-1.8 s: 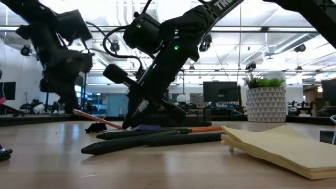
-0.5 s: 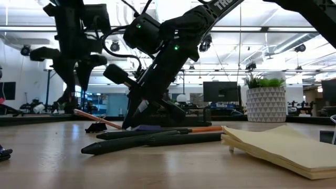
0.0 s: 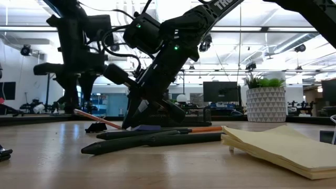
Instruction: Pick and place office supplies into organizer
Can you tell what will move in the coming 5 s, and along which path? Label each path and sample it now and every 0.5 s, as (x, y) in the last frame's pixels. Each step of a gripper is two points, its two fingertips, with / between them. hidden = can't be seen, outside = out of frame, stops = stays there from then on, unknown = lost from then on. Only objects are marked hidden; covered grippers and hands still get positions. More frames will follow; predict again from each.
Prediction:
orange pencil: (100, 120) (100, 120) (100, 120) (100, 120) (100, 119) (103, 107) (114, 79) (124, 66) (130, 76) (136, 86) (141, 90)
robot's left gripper: (87, 101)/(78, 103) (81, 109)/(72, 111) (81, 110)/(76, 111) (79, 112)/(74, 113) (75, 113)/(75, 113) (75, 104)/(75, 104) (88, 64)/(87, 64) (105, 55)/(104, 55) (113, 61)/(112, 61) (119, 68)/(119, 68) (125, 69)/(123, 70)
robot's right gripper: (123, 127)/(123, 128) (123, 127)/(123, 128) (123, 127)/(123, 127) (123, 127)/(123, 127) (123, 127)/(123, 127) (140, 94)/(140, 94) (186, 54)/(186, 54) (191, 56)/(191, 56) (207, 49)/(207, 49) (213, 48)/(213, 48) (215, 51)/(215, 51)

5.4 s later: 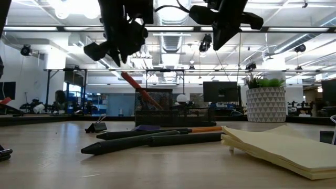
small black binder clip: (96, 126) (96, 126) (96, 126) (96, 126) (96, 126) (96, 126) (96, 126) (96, 126) (96, 126) (97, 126) (103, 121)
robot's left gripper: (123, 64)/(120, 66) (96, 53)/(94, 54) (74, 41)/(73, 37) (58, 63)/(56, 59) (61, 70)/(60, 67) (61, 61)/(60, 57) (62, 60)/(60, 56) (59, 63)/(57, 59) (59, 63)/(58, 59) stops
robot's right gripper: (215, 50)/(215, 50) (209, 57)/(209, 57) (204, 81)/(204, 81) (181, 88)/(176, 89) (117, 107)/(115, 104) (98, 96)/(107, 98) (98, 104)/(109, 106) (96, 113)/(108, 114) (98, 119)/(107, 119) (99, 120)/(106, 120) (99, 115)/(103, 116)

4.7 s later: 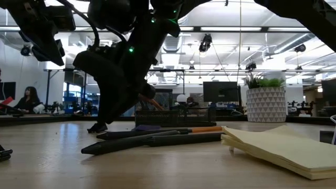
small black binder clip: (98, 126) (115, 110) (144, 82) (152, 102) (155, 115) (155, 118) stops
robot's left gripper: (62, 63)/(60, 59) (62, 64)/(60, 60) (64, 64)/(62, 60) (67, 62)/(66, 59) (67, 63)/(66, 60) (68, 63)/(66, 60) (69, 68)/(67, 64) (64, 32)/(60, 24) outside outside outside
robot's right gripper: (100, 120)/(106, 120) (96, 98)/(100, 99) (147, 78)/(149, 78) (151, 99)/(153, 98) (153, 108)/(156, 107) (138, 88)/(143, 89) (137, 54)/(149, 61) (223, 16)/(229, 30) outside/(335, 8) outside outside

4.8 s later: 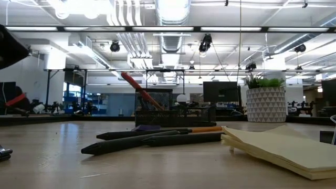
large black binder clip: (2, 151) (2, 151) (2, 151) (3, 149) (5, 146) hidden hidden (22, 106) (47, 134) stops
robot's left gripper: outside outside outside outside outside outside outside (44, 57)/(44, 57) (64, 64)/(64, 64) (55, 104)/(36, 95) (58, 114)/(44, 105)

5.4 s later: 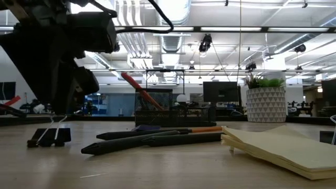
large black binder clip: (50, 134) (54, 133) (54, 133) (54, 133) (54, 133) (49, 133) (76, 130) (83, 131) (83, 131) (79, 132) (76, 133)
robot's left gripper: (60, 112)/(49, 103) (66, 101)/(55, 90) (81, 111)/(74, 104) (64, 122)/(56, 117) (62, 120)/(54, 114) (58, 118)/(58, 118) (87, 104)/(87, 104) (93, 89)/(93, 89) (93, 112)/(84, 105) (87, 120)/(78, 111) (86, 123)/(77, 113)

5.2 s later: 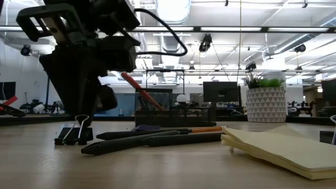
large black binder clip: (75, 133) (79, 132) (84, 130) (115, 126) (135, 124) (136, 124) (136, 124) (136, 124) (136, 124) (138, 122) (143, 119)
robot's left gripper: (86, 126)/(77, 116) (82, 125)/(75, 117) (86, 121)/(86, 121) (120, 79)/(120, 79) (142, 75)/(142, 75) (133, 107)/(133, 102) (133, 125)/(138, 117) (139, 117)/(141, 112) (135, 124)/(136, 121) (136, 122)/(136, 122) (147, 101)/(147, 101)

